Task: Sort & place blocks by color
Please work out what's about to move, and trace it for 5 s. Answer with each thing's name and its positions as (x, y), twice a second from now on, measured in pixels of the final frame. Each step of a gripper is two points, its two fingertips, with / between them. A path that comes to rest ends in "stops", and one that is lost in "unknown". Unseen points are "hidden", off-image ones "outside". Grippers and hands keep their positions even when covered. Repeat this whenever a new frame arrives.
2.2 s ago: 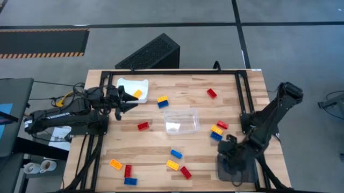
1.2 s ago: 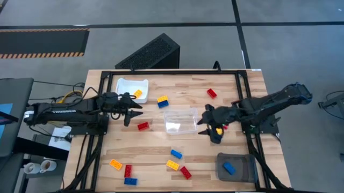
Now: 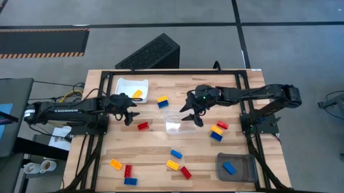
red block: (143, 126) (143, 126) (144, 124) (144, 122) (147, 108) (154, 103) (166, 110) (173, 116) (174, 118) stops
robot's left gripper: (137, 106)/(139, 113) (141, 116)/(143, 124) (141, 120)/(144, 129) (142, 122)/(143, 126) (146, 103)/(147, 106) (151, 100)/(152, 103) (168, 110)/(168, 113) (174, 117)/(174, 120) (175, 116)/(175, 121) (174, 115)/(173, 122) (164, 109)/(163, 117)
robot's right gripper: (181, 120)/(180, 112) (182, 120)/(181, 112) (182, 121)/(181, 113) (182, 118)/(180, 110) (182, 100)/(182, 93) (184, 96)/(183, 89) (194, 98)/(193, 90) (194, 104)/(193, 96) (192, 108)/(190, 99) (190, 111)/(189, 103) (187, 112)/(188, 103)

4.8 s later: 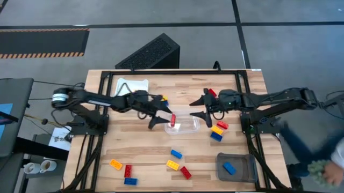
robot's left gripper: (171, 113)/(170, 121) (151, 110)/(150, 116) (146, 107)/(146, 113) (146, 106)/(146, 111) (145, 106)/(145, 111) (142, 110)/(141, 115) (140, 105)/(140, 110) (139, 102)/(139, 108) (139, 105)/(139, 110) stops
robot's right gripper: (189, 113)/(189, 104) (183, 112)/(184, 103) (176, 98)/(178, 91) (173, 91)/(176, 83) (174, 96)/(176, 90) (183, 99)/(186, 95) (197, 93)/(201, 90) (209, 93)/(215, 89) (208, 94)/(214, 90) (206, 103)/(211, 97) (210, 116)/(214, 110)

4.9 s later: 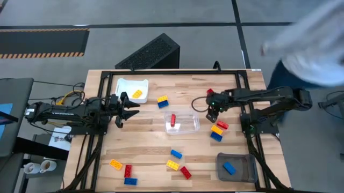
yellow block: (217, 130) (217, 130) (217, 130) (217, 130) (217, 130) (217, 130) hidden (217, 129) (215, 126) (203, 121) (185, 109)
robot's right gripper: (209, 113)/(213, 107) (211, 125)/(214, 118) (213, 116)/(217, 110) (217, 125)/(221, 119) (221, 126)/(225, 120) (216, 132)/(219, 125) (214, 131)/(218, 124) (213, 129)/(216, 124) (212, 128)/(214, 125) (201, 122)/(202, 119) (178, 106)/(178, 103)

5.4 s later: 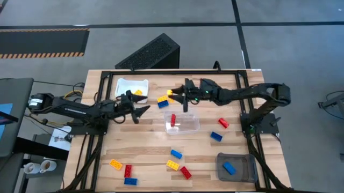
yellow block: (170, 96) (158, 92) (156, 92) (153, 89) (148, 87) (137, 84) (137, 86) (137, 87) (140, 88) (142, 89) (144, 90)
robot's left gripper: (148, 97)/(151, 105) (157, 91)/(159, 100) (159, 90)/(161, 96) (160, 94)/(160, 96) (149, 88)/(151, 90) (137, 86)/(139, 87) (137, 88)/(139, 90) (137, 90)/(139, 91) (138, 90)/(140, 92) (138, 89)/(143, 93) (140, 85)/(143, 90)
robot's right gripper: (168, 95)/(169, 92) (157, 91)/(157, 88) (155, 94)/(155, 90) (155, 94)/(155, 89) (158, 91)/(157, 86) (159, 89)/(158, 84) (158, 92)/(157, 86) (158, 92)/(157, 86) (158, 94)/(157, 87) stops

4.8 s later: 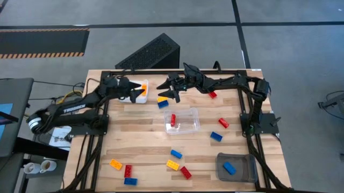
red block: (128, 171) (128, 171) (128, 171) (128, 171) (128, 171) (128, 171) (128, 171) (128, 171) (129, 171) (130, 154) (131, 147)
robot's left gripper: (141, 85)/(145, 89) (141, 93)/(142, 98) (142, 108)/(142, 114) (139, 126)/(138, 130) (130, 149)/(130, 151) (124, 159)/(124, 162) (125, 162)/(125, 171) (129, 162)/(129, 171) (130, 162)/(129, 171) (130, 139)/(131, 147) (129, 140)/(134, 145)
robot's right gripper: (158, 95)/(157, 89) (158, 96)/(156, 90) (157, 104)/(154, 97) (156, 118)/(153, 110) (158, 131)/(155, 122) (159, 137)/(156, 127) (160, 140)/(157, 130) (160, 138)/(157, 128) (161, 141)/(157, 131) stops

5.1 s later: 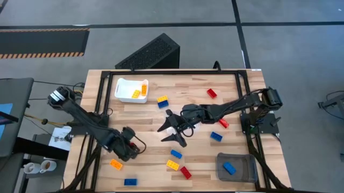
red block: (131, 147) (130, 147) (131, 146) (131, 146) (146, 138) (149, 132) (152, 128) (154, 126) (155, 124) (155, 122) (155, 120)
robot's left gripper: (129, 142)/(135, 148) (128, 146)/(136, 151) (127, 146)/(136, 150) (130, 147)/(133, 149) (147, 138)/(148, 141) (150, 130)/(151, 133) (154, 129)/(154, 133) (155, 125)/(156, 128) (157, 124)/(157, 128) (157, 121)/(158, 124) (158, 118)/(158, 121)
robot's right gripper: (161, 142)/(158, 132) (162, 145)/(158, 135) (162, 145)/(158, 135) (162, 145)/(158, 135) (160, 138)/(158, 128) (158, 131)/(156, 121) (156, 128)/(154, 118) (155, 126)/(153, 116) (156, 125)/(155, 115) (156, 127)/(154, 114) (155, 124)/(155, 113)

